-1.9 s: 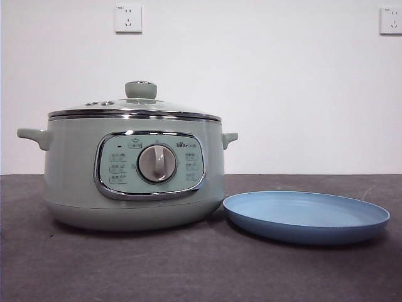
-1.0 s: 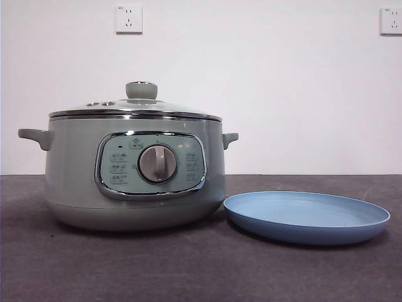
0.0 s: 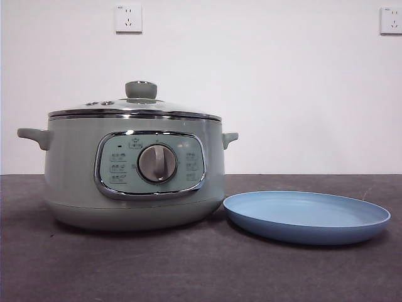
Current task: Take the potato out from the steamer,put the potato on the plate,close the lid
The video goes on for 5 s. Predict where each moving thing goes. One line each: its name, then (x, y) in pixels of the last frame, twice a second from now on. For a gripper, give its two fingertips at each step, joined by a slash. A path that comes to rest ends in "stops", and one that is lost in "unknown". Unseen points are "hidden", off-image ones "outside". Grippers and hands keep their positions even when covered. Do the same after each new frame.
glass lid with green knob: (135, 106) (135, 106) (135, 106) (135, 106) (135, 106) (135, 69) hidden hidden hidden hidden hidden
left gripper: outside (102, 26)/(140, 0) (115, 60)/(153, 42) (124, 92)/(160, 86) (129, 96)/(158, 96) (128, 51)/(155, 53) outside outside outside outside outside
right gripper: outside outside outside outside outside outside outside outside outside (117, 138)/(169, 148) (108, 136)/(161, 144)

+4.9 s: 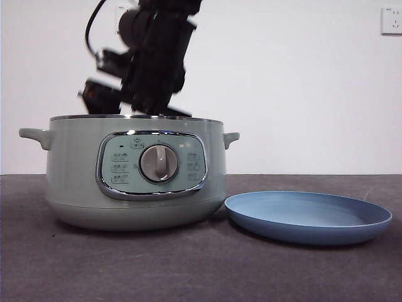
glass lid with green knob: hidden hidden hidden hidden hidden hidden hidden hidden (139, 3) (139, 80) (138, 103)
orange-brown potato: hidden (196, 9) hidden (335, 28) (322, 124) (328, 206) (323, 205) stops
left gripper: outside outside outside outside outside outside outside outside outside (133, 64)/(160, 60) (133, 93)/(159, 91)
right gripper: (98, 157)/(151, 167) (147, 53)/(196, 54) outside (303, 43)/(352, 26) (289, 135)/(336, 124) (292, 214)/(340, 205) (281, 211)/(344, 213) (268, 108)/(324, 121) (301, 0)/(357, 5) outside outside

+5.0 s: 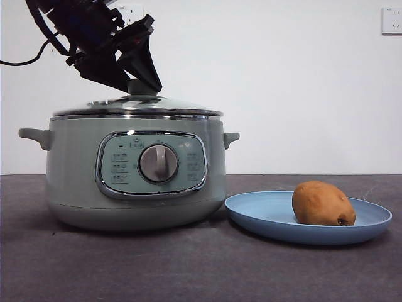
left gripper: (133, 93)/(160, 91) (132, 94)/(158, 92) (130, 94)/(156, 92) (128, 86)/(156, 82) (127, 80)/(156, 75) outside outside outside outside outside outside

